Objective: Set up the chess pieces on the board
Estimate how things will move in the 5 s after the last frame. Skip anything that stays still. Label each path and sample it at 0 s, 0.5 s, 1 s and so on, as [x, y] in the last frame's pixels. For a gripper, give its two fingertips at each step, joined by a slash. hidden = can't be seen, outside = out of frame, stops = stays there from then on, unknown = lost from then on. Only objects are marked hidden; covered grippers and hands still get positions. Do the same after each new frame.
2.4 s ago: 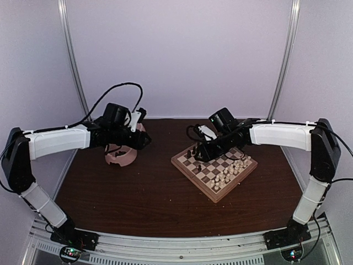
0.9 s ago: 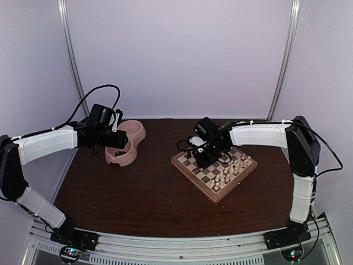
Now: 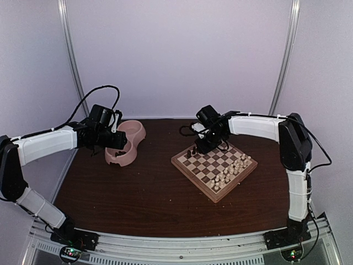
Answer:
robot's left gripper: [116, 140]/[126, 141] [116, 140]/[126, 141] [116, 140]/[126, 141] [115, 141]/[125, 142] [116, 147]/[122, 147] [118, 146]/[124, 145] [115, 151]/[121, 148] [116, 156]/[121, 153] [116, 153]/[120, 152] [116, 147]/[118, 146] [115, 145]/[124, 143]
robot's right gripper: [201, 151]/[202, 150] [202, 152]/[204, 150] [201, 152]/[204, 150] [200, 153]/[205, 150] [203, 139]/[209, 136] [203, 147]/[208, 144] [201, 145]/[206, 143] [202, 143]/[207, 140] stops

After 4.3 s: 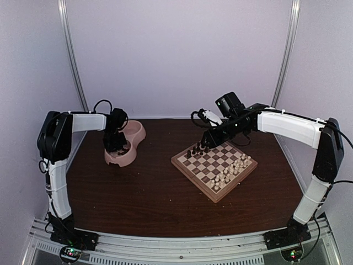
black pawn: [121, 152] [121, 152] [121, 152] [121, 152] [121, 152] [122, 151] [130, 147] [154, 145] [180, 154] [191, 157] [194, 157]
robot's left gripper: [116, 150]/[119, 149] [113, 145]/[122, 143] [120, 147]/[125, 146] [121, 152]/[126, 150] [121, 151]/[124, 150] [119, 149]/[122, 149] [122, 143]/[126, 143] [150, 145]/[152, 145] [182, 159]/[184, 160] [188, 156]/[190, 157] [192, 157]/[193, 158]
robot's right gripper: [202, 144]/[207, 141] [202, 143]/[207, 140] [202, 143]/[207, 140] [203, 144]/[208, 141] [203, 144]/[208, 141] [203, 144]/[208, 141] [201, 143]/[206, 141] [195, 147]/[200, 146] [195, 152]/[200, 153] [193, 150]/[199, 155] [191, 150]/[195, 154]

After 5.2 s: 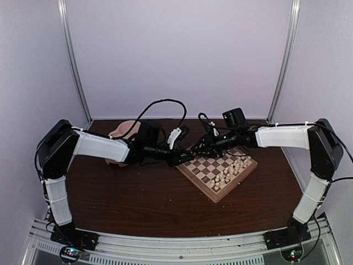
black pawn: [195, 157] [195, 157] [194, 157] [199, 160] [202, 160] [199, 159] [197, 158] stops
robot's left gripper: [192, 157]/[194, 158] [192, 156]/[193, 158] [192, 156]/[193, 158] [181, 149]/[187, 155] [142, 134]/[158, 140] [118, 134]/[137, 138] [114, 135]/[133, 140] [112, 135]/[132, 140] [112, 136]/[131, 140] [112, 136]/[131, 140] [108, 141]/[126, 142]
robot's right gripper: [191, 150]/[195, 153] [192, 152]/[195, 154] [193, 154]/[194, 155] [202, 158]/[203, 158] [200, 158]/[201, 157] [198, 154]/[199, 154] [198, 156]/[199, 156] [196, 155]/[198, 154] [195, 155]/[199, 152] [195, 148]/[200, 145] [204, 124]/[217, 117]

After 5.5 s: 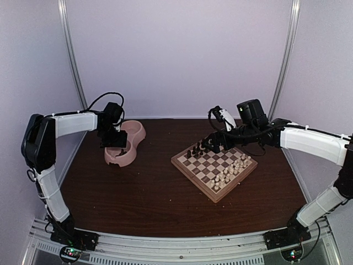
robot's left gripper: [114, 145]/[125, 146] [116, 150]/[125, 149] [118, 152]/[125, 151] [119, 152]/[123, 152] [118, 140]/[121, 140] [126, 143]/[129, 143] [137, 144]/[140, 145] [117, 145]/[124, 146] [119, 151]/[128, 153] [121, 151]/[130, 153] [122, 154]/[128, 155]
robot's right gripper: [202, 144]/[217, 138] [202, 143]/[217, 137] [209, 135]/[226, 132] [210, 131]/[225, 131] [214, 128]/[228, 129] [203, 135]/[214, 136] [202, 139]/[215, 139] [203, 136]/[215, 136] stops

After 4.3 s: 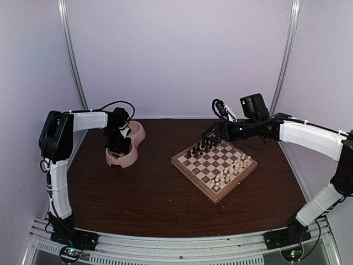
black pawn: [119, 155] [119, 155] [123, 154] [126, 152] [126, 152] [127, 152] [128, 152] [127, 152] [126, 153] [133, 150] [156, 150]
robot's left gripper: [120, 153]/[128, 154] [123, 153]/[129, 154] [123, 155]/[125, 155] [120, 146]/[121, 146] [122, 147]/[129, 149] [125, 146]/[133, 149] [125, 149]/[132, 152] [126, 152]/[131, 155] [126, 154]/[129, 155] [122, 151]/[125, 152] [145, 147]/[147, 148]
robot's right gripper: [202, 136]/[215, 136] [202, 136]/[215, 136] [202, 136]/[215, 136] [202, 136]/[215, 135] [202, 135]/[215, 134] [202, 134]/[215, 133] [202, 134]/[215, 134] [202, 134]/[215, 134] [202, 133]/[215, 133] [200, 134]/[212, 134] [187, 136]/[196, 138]

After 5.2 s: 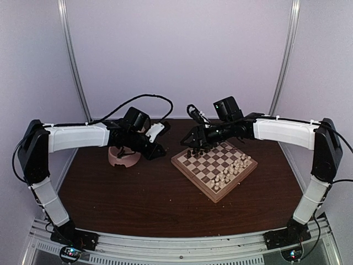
black pawn: [167, 150] [176, 148] [178, 150] [179, 151] [182, 153] [192, 155] [192, 156] [191, 157] stops
robot's left gripper: [163, 152]/[165, 154] [174, 151]/[176, 153] [177, 153]/[178, 155] [177, 154]/[178, 155] [178, 155]/[179, 157] [164, 150]/[170, 157] [136, 138]/[145, 143] [133, 140]/[142, 145] stops
robot's right gripper: [182, 143]/[189, 145] [181, 143]/[186, 146] [180, 148]/[184, 150] [180, 149]/[182, 150] [180, 150]/[181, 151] [193, 152]/[194, 152] [193, 157]/[194, 156] [193, 156]/[195, 156] [192, 156]/[193, 156] [191, 157]/[194, 156] [190, 159]/[194, 157]

